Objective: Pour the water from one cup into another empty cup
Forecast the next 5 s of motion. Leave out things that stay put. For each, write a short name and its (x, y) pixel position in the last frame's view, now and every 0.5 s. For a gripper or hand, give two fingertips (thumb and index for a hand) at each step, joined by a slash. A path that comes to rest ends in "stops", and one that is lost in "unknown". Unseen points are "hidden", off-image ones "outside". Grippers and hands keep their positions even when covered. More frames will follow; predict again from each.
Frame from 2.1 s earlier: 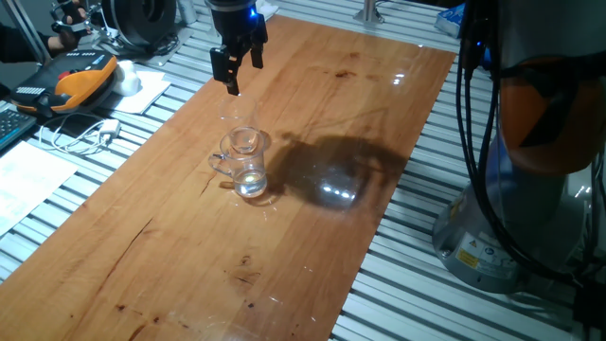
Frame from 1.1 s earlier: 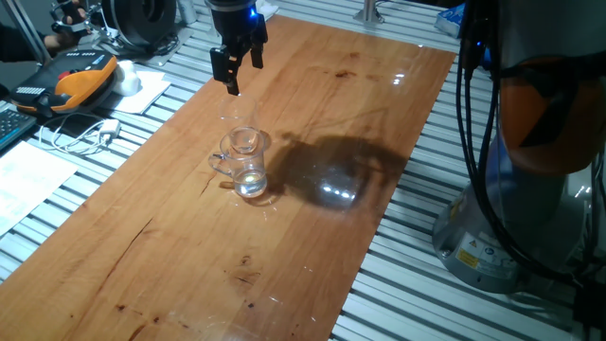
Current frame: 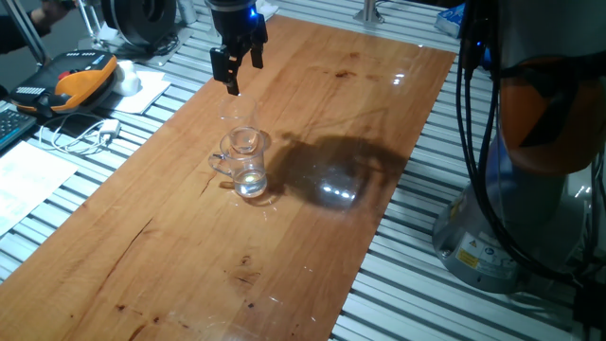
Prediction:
human hand on the left: (64, 7)/(62, 0) (56, 2)/(57, 0) outside outside outside outside (62, 3)/(65, 0) (64, 9)/(72, 1) (67, 11)/(78, 5) (68, 13)/(83, 9) (68, 13)/(83, 9)
gripper: (235, 92)/(258, 68) (235, 92)/(258, 68) (237, 89)/(258, 68) (246, 82)/(256, 71) (249, 79)/(250, 78) (243, 96)/(245, 93) (242, 120)/(249, 112) (240, 134)/(253, 119) (241, 140)/(253, 127) (244, 145)/(254, 134) (248, 142)/(250, 139)

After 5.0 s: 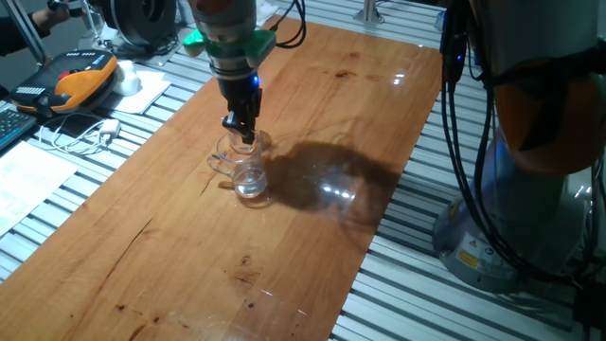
clear mug with handle: (241, 164) (241, 163) (240, 159) (237, 147) (233, 118) (232, 95) (227, 86) (222, 85) stops
clear drinking glass: (241, 124) (241, 124) (241, 124) (241, 124) (241, 124) (241, 124) (241, 124) (241, 124) (244, 125) (258, 119) (282, 79)
human hand on the left: (68, 13)/(83, 9) (68, 13)/(82, 8) (65, 10)/(77, 4) (62, 6)/(69, 0) outside outside outside outside outside outside outside
human hand on the right: outside outside outside outside outside outside outside (277, 56)/(261, 62) (264, 113)/(237, 118) (273, 124)/(244, 130) (296, 84)/(268, 91)
gripper: (248, 142)/(250, 139) (248, 142)/(250, 140) (245, 137)/(247, 136) (239, 120)/(240, 119) (236, 93)/(238, 91) (236, 66)/(237, 65) (231, 61)/(233, 60) (226, 62)/(228, 61) stops

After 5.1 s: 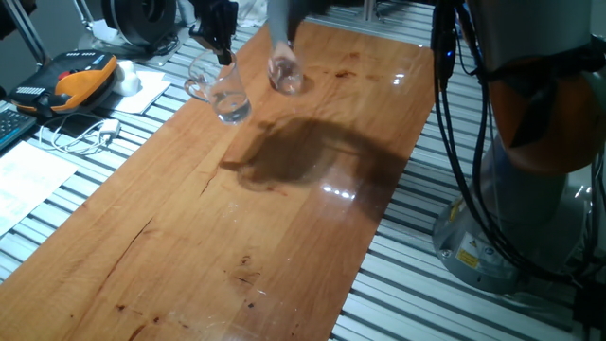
clear mug with handle: (220, 87) (219, 87) (218, 87) (217, 87) (220, 69) (230, 50) (240, 42) stops
clear drinking glass: (287, 71) (282, 55) (276, 66) (268, 84) (264, 95) (261, 101) (257, 110) (255, 116) stops
human hand on the right: (300, 76)/(273, 83) (296, 64)/(268, 71) (290, 75)/(262, 82) (282, 92)/(253, 99) (278, 104)/(248, 111) (276, 111)/(246, 118) (273, 119)/(243, 127) (272, 125)/(240, 133) stops
gripper: (226, 63)/(227, 62) (226, 63)/(227, 62) (225, 63)/(227, 62) (226, 63)/(227, 62) (224, 47)/(226, 46) (237, 28)/(238, 26) (246, 20)/(247, 19) (244, 22)/(244, 20) stops

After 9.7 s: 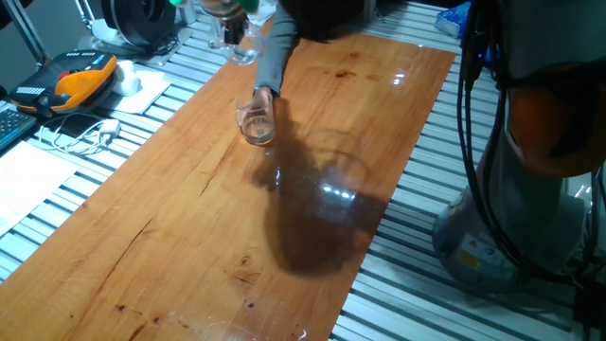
clear mug with handle: (238, 41) (233, 46) (227, 59) (223, 86) (227, 111) (235, 126) (241, 144) (241, 154) (238, 165) (235, 172) (234, 174)
human hand on the left: outside outside outside outside outside (55, 13)/(55, 1) (57, 22)/(62, 3) (55, 27)/(65, 9) (53, 31)/(66, 12) stops
human hand on the right: (274, 126)/(241, 131) (275, 121)/(243, 127) (277, 103)/(250, 113) (281, 73)/(267, 79) outside outside outside outside outside outside outside
gripper: (244, 25)/(245, 23) (237, 27)/(238, 24) (229, 39)/(230, 37) (225, 62)/(226, 60) (231, 86)/(232, 85) (240, 106)/(242, 104) (247, 122)/(248, 121) (247, 133)/(249, 132) (245, 143)/(247, 141) (242, 148)/(244, 147) (241, 151)/(242, 150)

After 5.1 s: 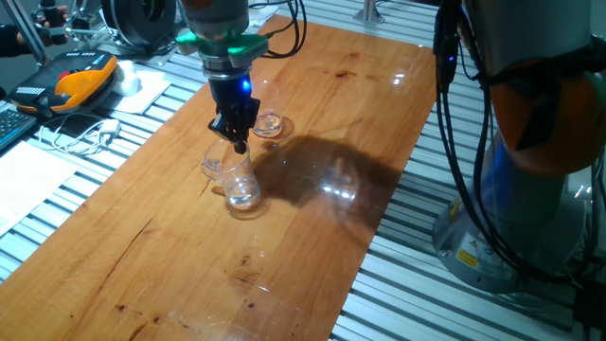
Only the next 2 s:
human hand on the left: (50, 33)/(65, 12) (49, 32)/(64, 8) (48, 28)/(60, 4) (44, 18)/(48, 2) (40, 11)/(43, 0)
gripper: (240, 151)/(242, 150) (240, 153)/(243, 150) (235, 150)/(244, 143) (231, 132)/(240, 123) (233, 107)/(233, 106)

